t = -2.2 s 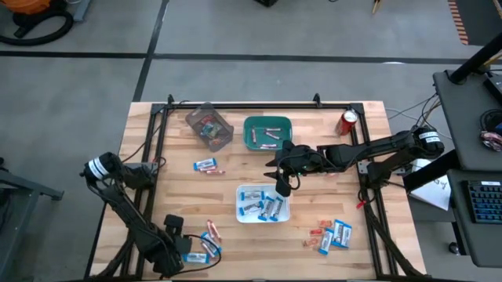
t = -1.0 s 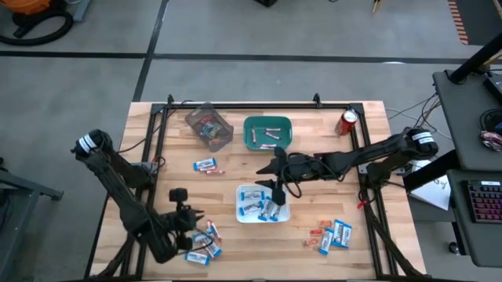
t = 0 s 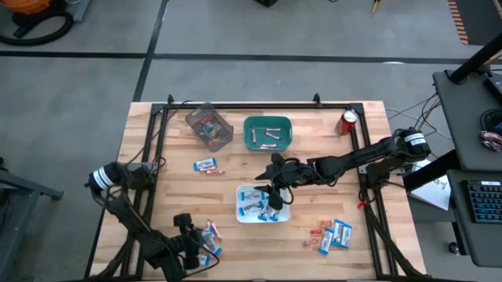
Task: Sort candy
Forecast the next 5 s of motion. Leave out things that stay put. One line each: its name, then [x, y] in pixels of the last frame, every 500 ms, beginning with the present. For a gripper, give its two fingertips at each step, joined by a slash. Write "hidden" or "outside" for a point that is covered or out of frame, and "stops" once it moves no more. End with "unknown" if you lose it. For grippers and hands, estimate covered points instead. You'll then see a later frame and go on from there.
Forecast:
blue and white candy bar: [202, 236] [202, 234] [200, 232] [204, 215] [212, 207] [222, 204] [233, 201] [245, 198] [250, 197] stops
robot's left gripper: [202, 230]/[204, 240] [200, 230]/[202, 238] [197, 231]/[198, 232] [204, 218]/[204, 219] [219, 203]/[219, 203] [228, 200]/[228, 201] [232, 200]/[232, 201] [232, 197]/[233, 201] [229, 203]/[229, 206] [224, 208]/[224, 209] [220, 188]/[220, 188]
robot's right gripper: [255, 187]/[255, 180] [255, 188]/[255, 180] [255, 188]/[255, 180] [250, 195]/[249, 186] [237, 204]/[236, 194] [237, 205]/[235, 196] [237, 204]/[235, 197] [240, 201]/[240, 200] [257, 199]/[257, 198] [255, 197]/[255, 195] [255, 195]/[255, 194]

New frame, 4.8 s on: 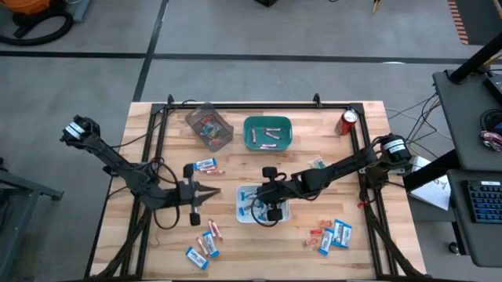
small clear-wrapped hard candy: [314, 165] [314, 165] [314, 165] [314, 165] hidden hidden hidden hidden hidden [264, 141] [238, 132]
robot's left gripper: [221, 191]/[221, 191] [221, 188]/[221, 189] [222, 189]/[222, 189] [221, 189]/[222, 189] [221, 187]/[221, 187] [221, 187]/[221, 188] [218, 178]/[218, 179] [218, 178]/[218, 179] [217, 175]/[217, 175] [216, 173]/[216, 174] [207, 169]/[207, 169]
robot's right gripper: [256, 197]/[256, 195] [254, 196]/[254, 194] [254, 197]/[254, 195] [260, 199]/[260, 187] [284, 186]/[287, 177] [307, 169]/[313, 162] [312, 171]/[319, 165] [310, 170]/[313, 168] [306, 164]/[307, 164] [266, 142]/[266, 142] [239, 133]/[239, 133]

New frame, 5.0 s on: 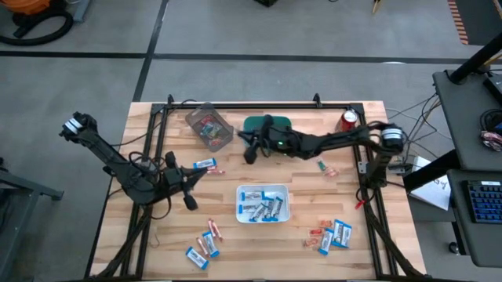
small clear-wrapped hard candy: [238, 132] [220, 125] [216, 124] [211, 128] stops
robot's left gripper: [207, 169]/[207, 169] [206, 170]/[206, 171] [205, 171]/[205, 171] [205, 171]/[205, 171] [208, 175]/[208, 176] [220, 184]/[220, 184] [217, 177]/[217, 177] [217, 174]/[218, 178] [217, 171]/[217, 175] [217, 174]/[217, 175] [223, 177]/[223, 177]
robot's right gripper: [239, 133]/[239, 133] [223, 123]/[223, 123] [218, 122]/[218, 121] [215, 127]/[219, 121] [229, 145]/[231, 138] [264, 167]/[265, 160] [271, 174]/[272, 167] stops

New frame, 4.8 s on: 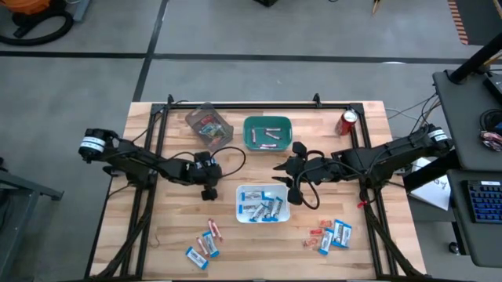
pink candy roll: [216, 172] [235, 157] [246, 149] hidden [260, 143] stops
robot's left gripper: [218, 176]/[218, 176] [233, 169]/[233, 169] [256, 140]/[256, 140] [260, 134]/[260, 134] [261, 130]/[262, 135] [259, 142]/[259, 148] [248, 161]/[248, 167] [245, 165]/[245, 170] [245, 165]/[246, 170] [241, 169]/[241, 175] [211, 176]/[211, 181]
robot's right gripper: [272, 177]/[273, 170] [273, 177]/[273, 170] [281, 181]/[282, 174] [291, 191]/[292, 185] [296, 195]/[299, 189] [304, 208]/[307, 203] [318, 226]/[321, 221] [328, 228]/[330, 222] [323, 223]/[324, 219] [326, 214]/[326, 214] [297, 178]/[297, 178]

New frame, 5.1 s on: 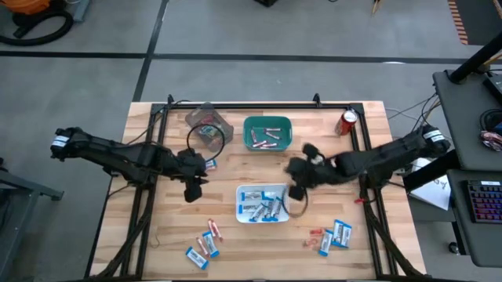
orange wrapped hard candy: hidden [246, 130] [229, 121] [218, 118] [217, 119] [214, 123] stops
robot's left gripper: [207, 176]/[208, 181] [200, 185]/[201, 190] [196, 193]/[197, 198] [196, 192]/[197, 197] [196, 191]/[197, 196] [197, 189]/[198, 194] [198, 187]/[199, 192] [204, 183]/[206, 189] [208, 176]/[209, 181] [206, 169]/[207, 175] [206, 168]/[207, 174]
robot's right gripper: [286, 170]/[286, 170] [245, 131]/[246, 131] [229, 119]/[229, 119] [218, 117]/[219, 117] [219, 118]/[219, 118] [218, 122]/[222, 117] [218, 126]/[221, 119] [240, 145]/[241, 137] [250, 162]/[251, 154] [253, 169]/[254, 160] [254, 167]/[255, 159]

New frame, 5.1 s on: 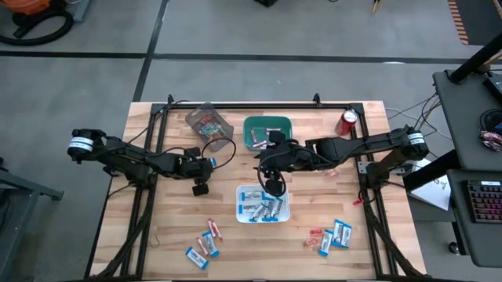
pink candy roll: hidden [209, 169] [214, 175] [230, 179] [234, 179] [238, 178] [242, 178] [242, 178] hidden hidden hidden
robot's left gripper: [206, 169]/[207, 174] [207, 173]/[207, 174] [213, 177]/[213, 177] [228, 181]/[228, 181] [238, 178]/[238, 179] [243, 179]/[243, 180] [242, 179]/[243, 180] [241, 177]/[241, 181] [223, 171]/[224, 177] [207, 170]/[210, 176] [204, 165]/[208, 173]
robot's right gripper: [254, 167]/[255, 159] [254, 168]/[255, 159] [256, 174]/[257, 166] [246, 180]/[247, 172] [240, 179]/[241, 171] [238, 178]/[239, 170] [238, 176]/[239, 171] [239, 173]/[239, 172] [257, 143]/[258, 141] [265, 133]/[267, 130] [262, 136]/[268, 130]

